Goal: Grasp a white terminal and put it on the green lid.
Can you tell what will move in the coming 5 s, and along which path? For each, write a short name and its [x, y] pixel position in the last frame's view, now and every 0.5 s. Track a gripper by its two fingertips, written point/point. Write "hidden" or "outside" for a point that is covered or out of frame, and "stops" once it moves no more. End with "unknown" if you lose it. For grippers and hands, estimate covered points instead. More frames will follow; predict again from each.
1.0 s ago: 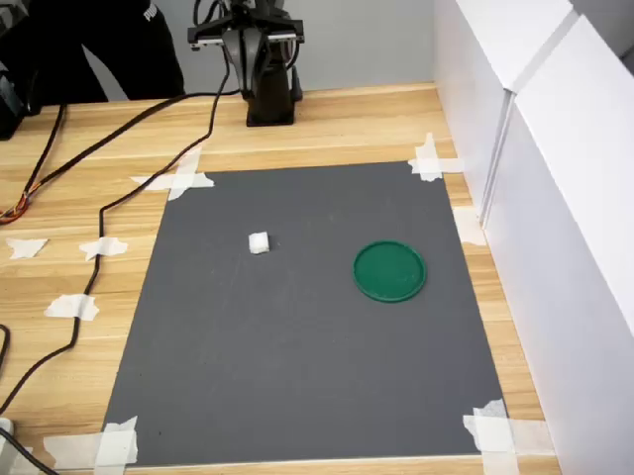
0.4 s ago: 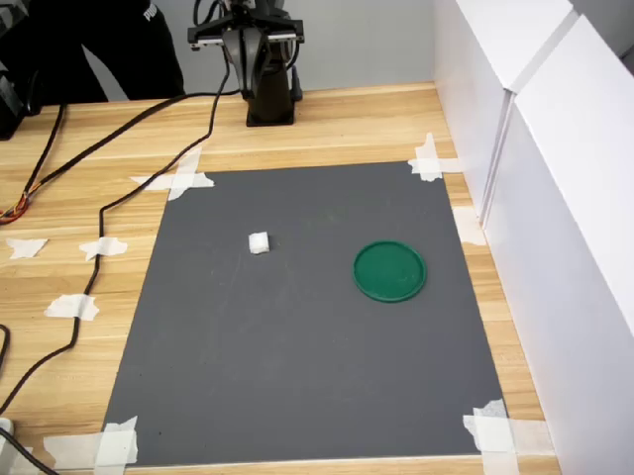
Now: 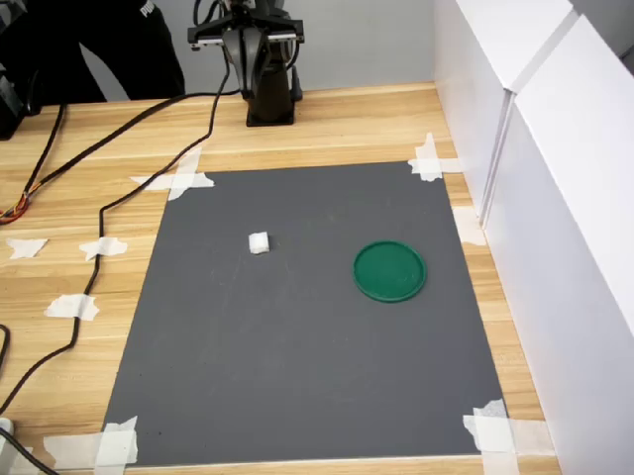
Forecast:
white terminal block: [259, 242] [259, 242] [259, 242] [259, 242] [259, 242] [259, 242] [259, 242] [259, 242] [259, 242] [259, 242] [279, 223]
gripper: [250, 97]/[250, 97] [246, 99]/[246, 99] [232, 124]/[232, 124] [253, 135]/[226, 143] [264, 150]/[210, 171] [262, 179]/[215, 207] [269, 199]/[225, 230] [274, 212]/[235, 244] [277, 219]/[241, 252] [268, 231]/[248, 248] [267, 223]/[245, 239]

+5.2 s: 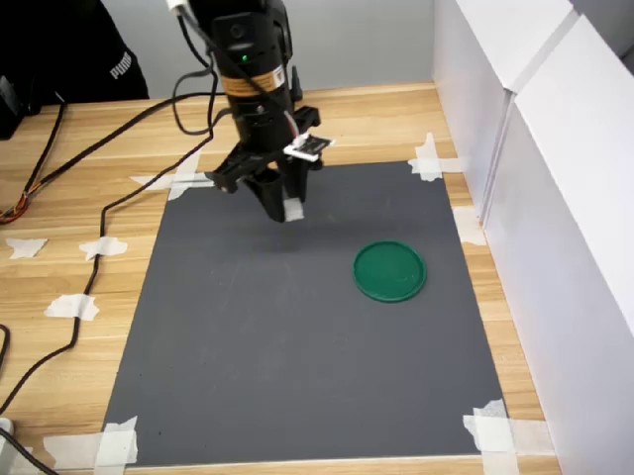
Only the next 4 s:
white terminal block: [292, 210] [371, 197] [376, 229] [381, 261] [381, 267] stops
gripper: [290, 203]/[269, 222] [370, 185]/[355, 206] [383, 233]/[368, 255] [382, 246]/[369, 269] [386, 241]/[368, 275] [335, 182]/[311, 194] [196, 64]/[196, 64] [192, 80]/[192, 80] [220, 92]/[220, 92]

